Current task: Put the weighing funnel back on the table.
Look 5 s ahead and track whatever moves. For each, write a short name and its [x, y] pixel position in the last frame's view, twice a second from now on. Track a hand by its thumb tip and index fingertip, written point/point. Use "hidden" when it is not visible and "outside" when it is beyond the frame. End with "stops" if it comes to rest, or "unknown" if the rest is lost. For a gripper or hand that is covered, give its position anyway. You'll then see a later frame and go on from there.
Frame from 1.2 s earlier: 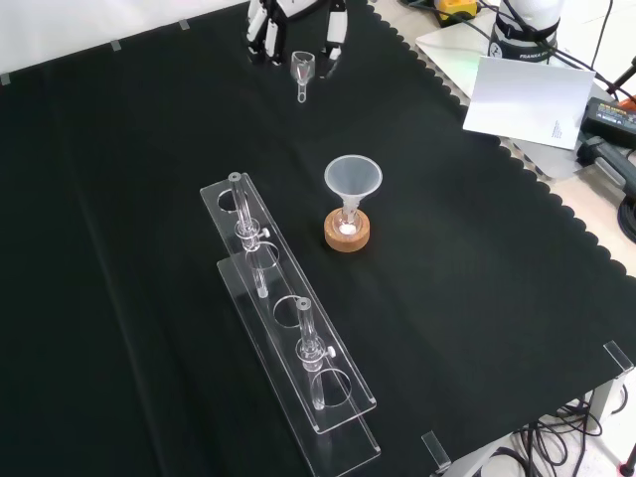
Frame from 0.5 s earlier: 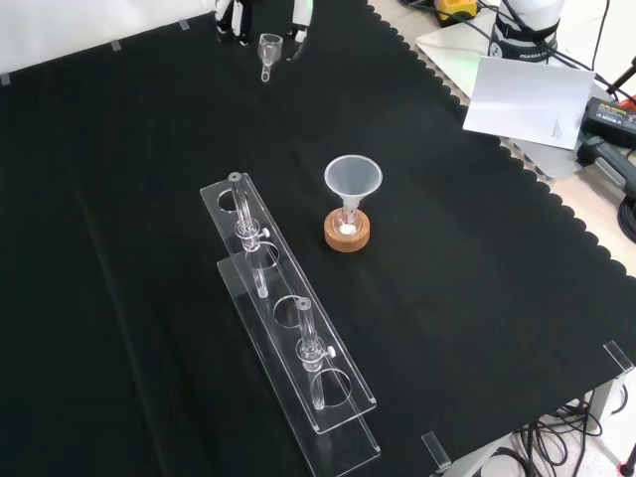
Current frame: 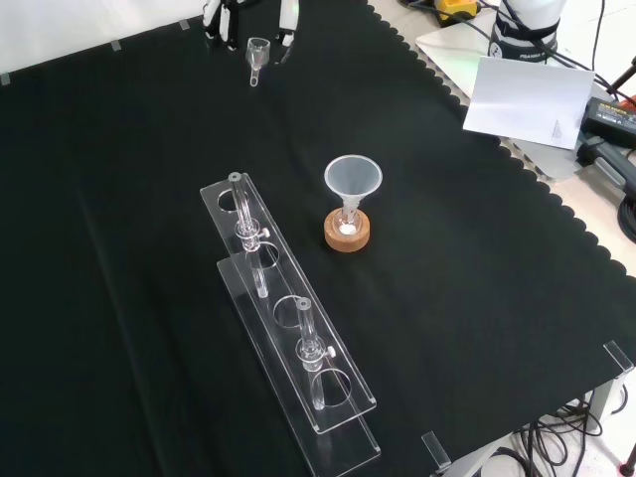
clear glass weighing funnel: [257, 58] [248, 94] [241, 127] [239, 152] [238, 168] [238, 176] [238, 184] [238, 189] [238, 193] stops
white five-fingered robot hand: [277, 61]/[234, 49] [269, 95]/[226, 87] [263, 128]/[221, 123] [259, 153]/[219, 150] [257, 169]/[217, 166] [256, 177]/[217, 174] [256, 184]/[217, 181] [256, 190]/[218, 186] [256, 193]/[218, 189] [256, 193]/[218, 188] [257, 183]/[209, 179]

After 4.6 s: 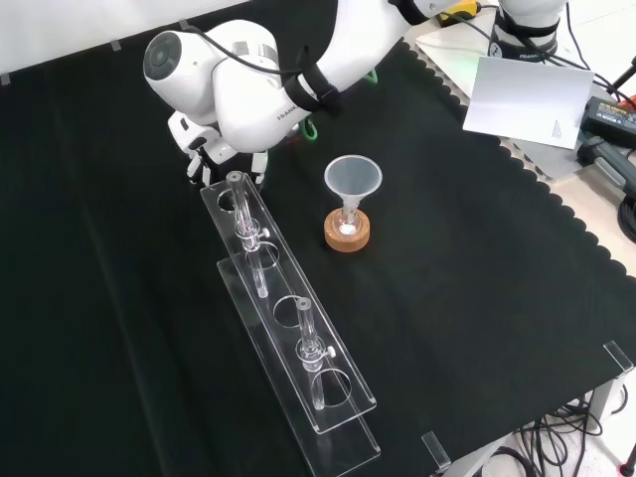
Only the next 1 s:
white five-fingered robot hand: [256, 193]/[218, 188] [258, 180]/[207, 177] [259, 168]/[197, 166]

